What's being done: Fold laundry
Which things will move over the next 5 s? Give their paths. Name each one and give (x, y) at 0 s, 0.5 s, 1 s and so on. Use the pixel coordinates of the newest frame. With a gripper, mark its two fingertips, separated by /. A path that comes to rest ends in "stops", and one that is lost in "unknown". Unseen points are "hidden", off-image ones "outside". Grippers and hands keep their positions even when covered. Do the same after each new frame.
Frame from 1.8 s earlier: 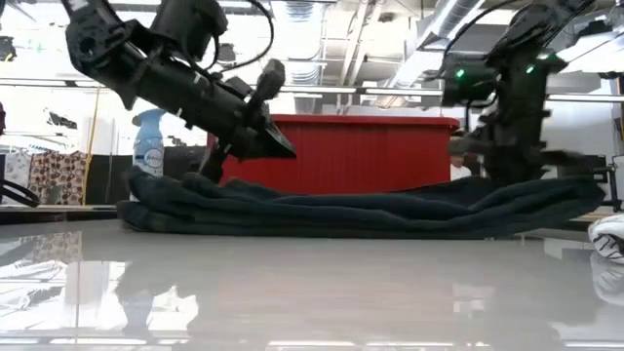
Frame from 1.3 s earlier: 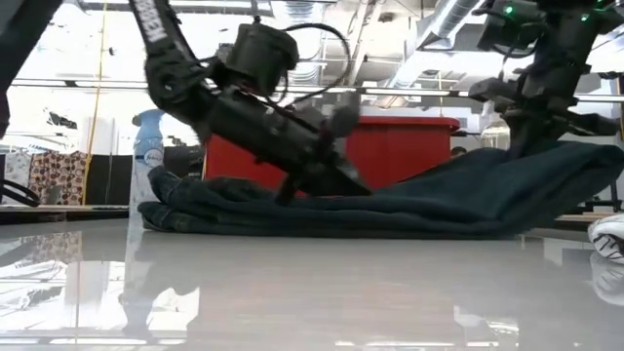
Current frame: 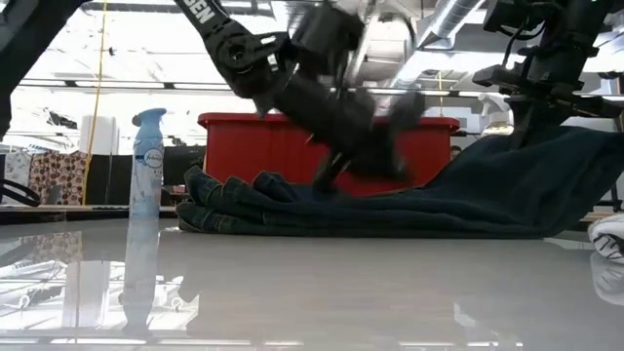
dark blue jeans: (425, 196) (425, 197) (422, 195) (413, 191) (405, 186) (392, 186) (382, 188) (384, 188) (372, 184) (360, 180) (366, 174)
robot's left gripper: (415, 174)/(415, 174) (315, 195)/(315, 195) (365, 120)/(365, 120) (409, 175)/(409, 175) (402, 201)/(402, 201) (427, 141)/(427, 141) (300, 123)/(300, 123) (244, 187)/(244, 187) (252, 229)/(252, 229) (262, 224)/(262, 224) (286, 238)/(286, 238)
robot's right gripper: (516, 155)/(519, 155) (524, 158)/(527, 159) (524, 158)/(527, 159) (525, 158)/(528, 159) (520, 132)/(523, 132) (464, 115)/(467, 117) (459, 120)/(461, 122) (464, 124)/(467, 125) (454, 119)/(457, 121) (405, 90)/(407, 92) (375, 82)/(377, 85)

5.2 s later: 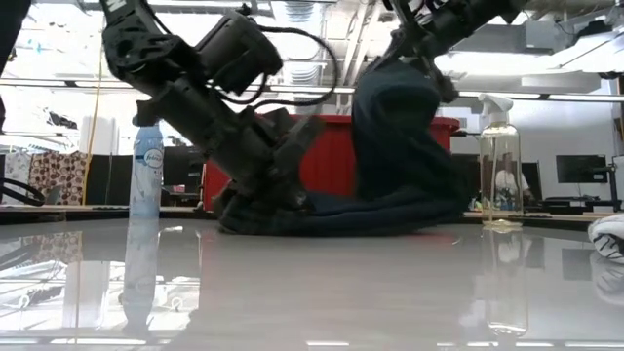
dark blue jeans: (370, 172) (366, 173) (365, 173) (367, 172) (372, 167) (370, 164) (363, 172) (358, 182) (358, 187) (360, 187) (364, 185)
robot's left gripper: (307, 236)/(307, 236) (337, 162)/(337, 162) (243, 149)/(243, 149) (225, 230)/(225, 230) (267, 240)/(267, 240) (274, 233)/(274, 233) stops
robot's right gripper: (367, 79)/(368, 82) (356, 75)/(357, 78) (360, 80)/(361, 83) (361, 80)/(362, 83) (350, 51)/(352, 55) (317, 65)/(319, 69) (295, 105)/(297, 108) (295, 144)/(297, 147) (294, 135)/(301, 148) (309, 146)/(327, 168) (322, 131)/(340, 154)

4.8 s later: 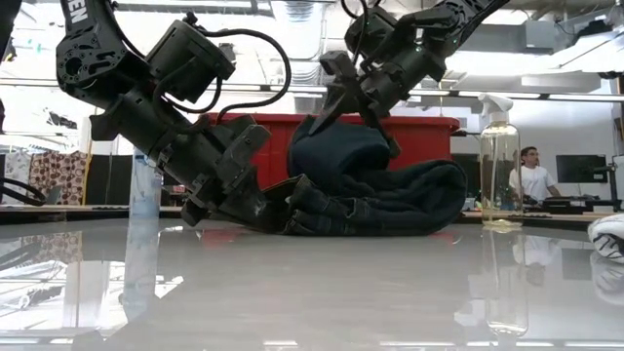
dark blue jeans: (363, 186) (368, 183) (369, 182) (370, 181) (355, 185) (354, 185) (352, 187) (352, 188) (354, 203) stops
robot's left gripper: (277, 233)/(277, 233) (278, 233)/(278, 233) (278, 232)/(278, 232) (278, 232)/(278, 232) (277, 232)/(278, 232) (288, 182)/(288, 182) (290, 85)/(290, 85) (302, 146)/(302, 146) (283, 191)/(283, 191) (277, 196)/(277, 196) (307, 148)/(307, 148)
robot's right gripper: (312, 135)/(329, 158) (340, 124)/(356, 146) (351, 124)/(367, 144) (354, 117)/(369, 137) (351, 114)/(366, 134) (331, 94)/(341, 117) (313, 84)/(318, 111) (296, 127)/(302, 156) (303, 194)/(313, 215) (300, 145)/(310, 167) (328, 161)/(340, 168)

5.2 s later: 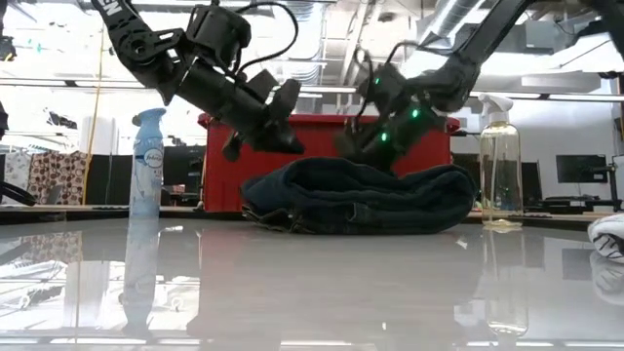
robot's left gripper: (305, 149)/(305, 149) (311, 180)/(311, 180) (310, 189)/(310, 189) (310, 189)/(310, 189) (336, 118)/(336, 118) (325, 160)/(325, 160) (321, 170)/(321, 170) (281, 208)/(281, 208) (292, 174)/(292, 174) (324, 133)/(324, 133) (355, 185)/(355, 185)
robot's right gripper: (330, 190)/(341, 194) (331, 187)/(340, 191) (378, 149)/(384, 154) (422, 215)/(426, 219) (406, 217)/(411, 221) (378, 145)/(383, 150) (352, 184)/(354, 185) (353, 212)/(355, 213) (354, 169)/(355, 169) (366, 150)/(367, 150) (399, 209)/(400, 210)

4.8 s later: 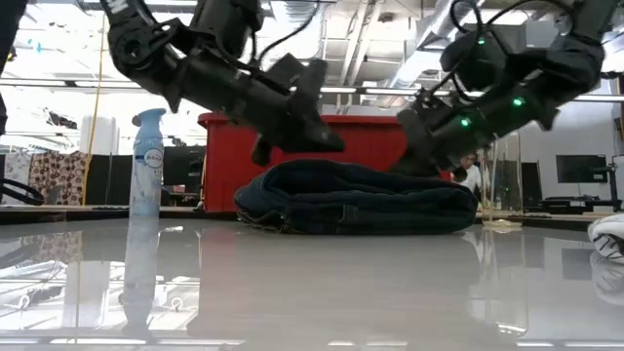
dark blue jeans: (354, 199) (357, 207) (358, 207) (359, 210) (358, 208) (358, 208) (358, 208) (355, 208) (363, 209) stops
robot's left gripper: (343, 145)/(343, 145) (353, 220)/(353, 220) (370, 141)/(370, 141) (372, 182)/(372, 182) (374, 177)/(374, 177) (351, 137)/(351, 137) (320, 181)/(320, 181) (309, 211)/(309, 211) (309, 155)/(309, 155) (323, 99)/(325, 97) (361, 44)/(366, 5)
robot's right gripper: (385, 179)/(386, 179) (403, 235)/(404, 235) (389, 154)/(390, 154) (400, 200)/(401, 201) (395, 196)/(396, 197) (393, 132)/(394, 133) (388, 196)/(389, 196) (375, 188)/(376, 189) (406, 129)/(407, 130) (567, 150)/(567, 153) outside

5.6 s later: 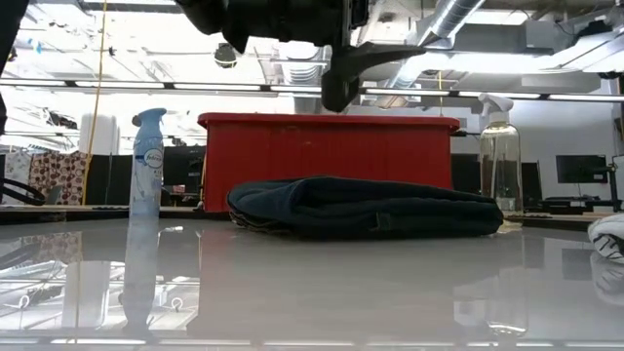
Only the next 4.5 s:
white cloth with black pattern: (610, 238) (565, 238) (519, 239) (514, 241) (526, 243) (548, 247) (558, 249) (558, 249) (559, 249) (565, 248)
robot's left gripper: (426, 44)/outside (403, 70)/(410, 15) (352, 108)/(361, 57) (368, 119)/(379, 85) (384, 159)/(401, 121) (454, 171)/(491, 132) (493, 225)/(553, 191) (484, 246)/(559, 203) (515, 264)/(562, 238) (560, 222)/(560, 222)
robot's right gripper: outside outside (613, 86)/(609, 99) outside outside outside outside outside outside outside

